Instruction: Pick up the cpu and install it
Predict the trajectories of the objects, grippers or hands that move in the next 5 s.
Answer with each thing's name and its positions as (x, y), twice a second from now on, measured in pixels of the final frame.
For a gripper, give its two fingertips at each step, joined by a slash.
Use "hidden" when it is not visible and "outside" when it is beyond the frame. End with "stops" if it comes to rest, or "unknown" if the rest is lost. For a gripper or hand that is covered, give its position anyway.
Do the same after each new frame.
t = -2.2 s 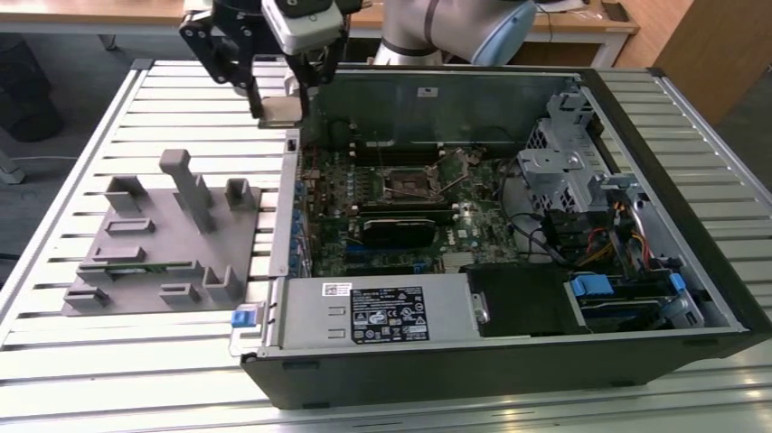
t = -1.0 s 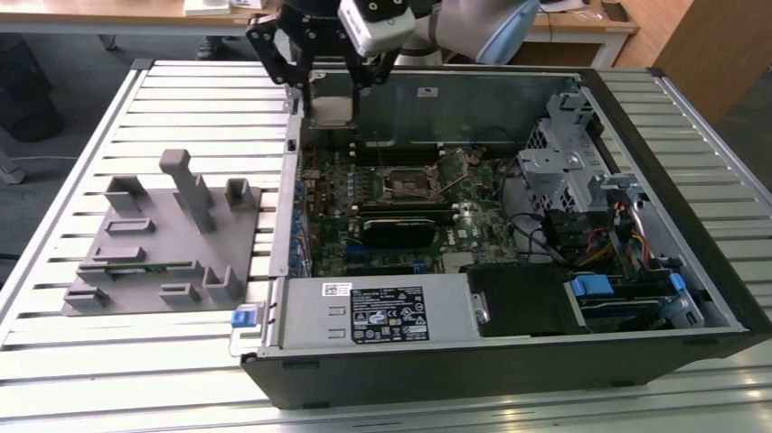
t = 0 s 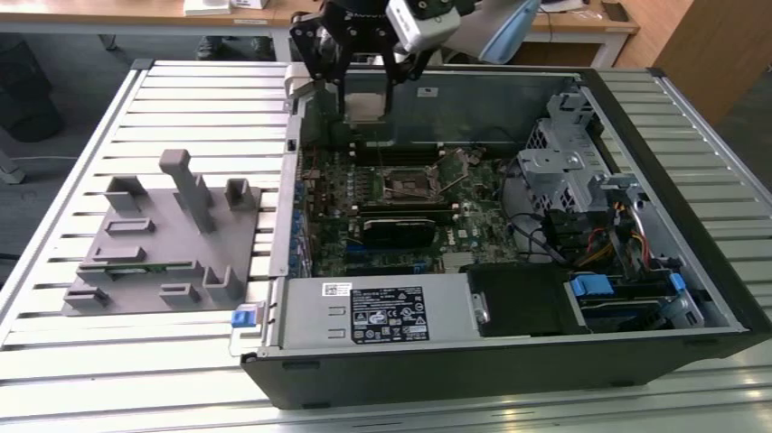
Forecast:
square silver CPU: (364, 108) (380, 106) (395, 104) (410, 102) stops
gripper: (385, 113)/(347, 113) (399, 110)/(362, 110) (415, 109)/(378, 109) (428, 108)/(391, 108) (429, 108)/(393, 108) (430, 109)/(393, 108) (430, 110)/(394, 107) (431, 112)/(395, 107) stops

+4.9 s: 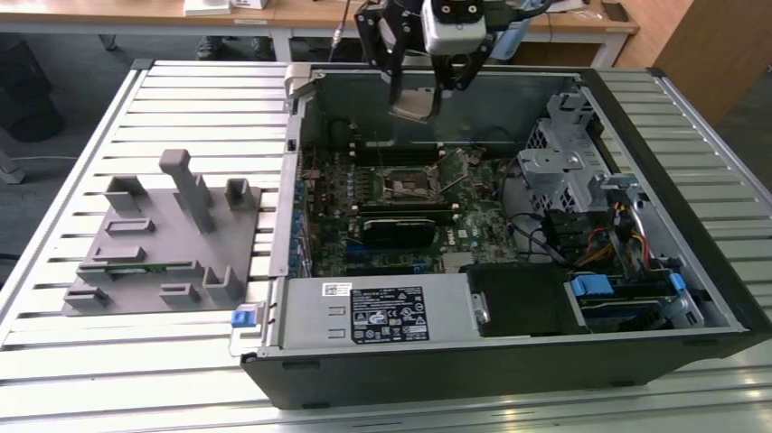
gripper: (432, 116)/(398, 106) (433, 117)/(400, 105) (433, 119)/(401, 105) (433, 120)/(403, 105) (432, 121)/(404, 105) (432, 122)/(405, 105) (431, 124)/(407, 105) (431, 125)/(408, 106) (430, 127)/(409, 107) stops

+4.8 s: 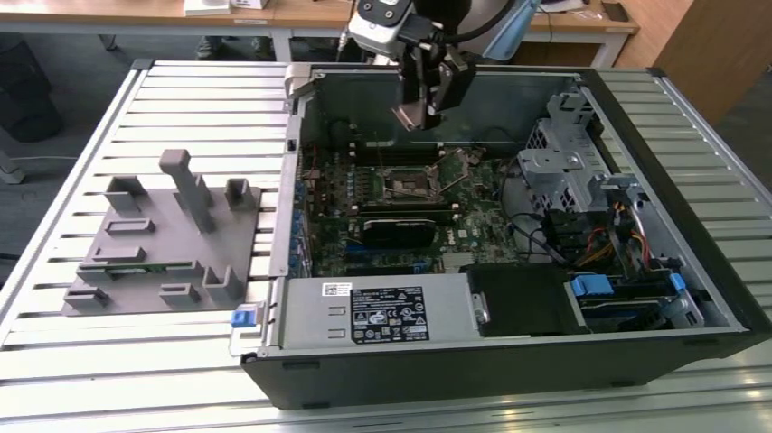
square silver CPU: (417, 115) (417, 118) (417, 121) (417, 124) (417, 126) (417, 128) (416, 129) (415, 129) (415, 131) stops
gripper: (428, 131)/(412, 109) (427, 134)/(413, 112) (425, 138)/(414, 115) (424, 140)/(414, 117) (423, 143)/(414, 120) (422, 145)/(414, 122) (421, 144)/(413, 121) (420, 145)/(413, 122) (418, 146)/(413, 124) stops

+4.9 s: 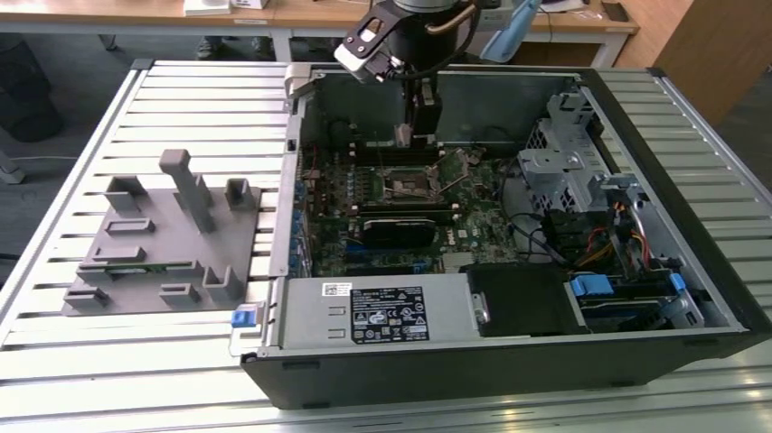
square silver CPU: (415, 136) (415, 138) (415, 139) (415, 141) (415, 144) (414, 147) (414, 151) (414, 154) (414, 157) stops
gripper: (417, 151)/(412, 129) (416, 153)/(412, 131) (416, 156)/(412, 135) (416, 157)/(412, 135) (416, 157)/(412, 136) (415, 161)/(411, 140) (415, 165)/(411, 144) (414, 170)/(410, 149) (414, 171)/(410, 150) (414, 174)/(410, 153) (413, 178)/(409, 157)

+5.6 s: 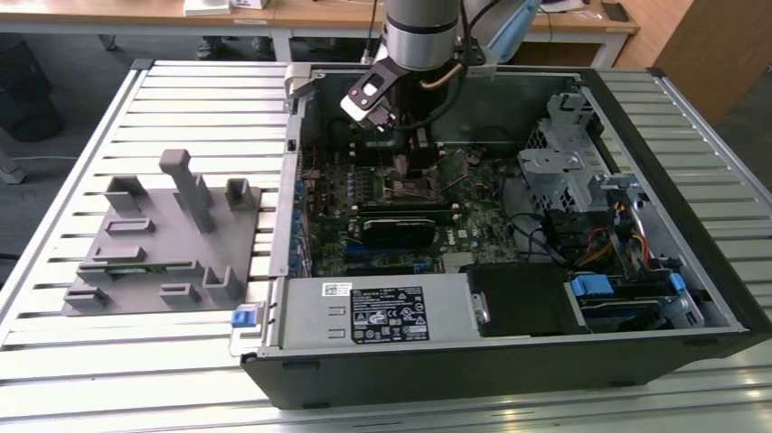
square silver CPU: (413, 166) (413, 169) (413, 172) (413, 174) (412, 176) (412, 178) stops
gripper: (413, 180)/(409, 159) (412, 182)/(409, 162) (412, 185)/(408, 165) (411, 188)/(408, 168) (411, 190)/(407, 170) (411, 192)/(407, 172) stops

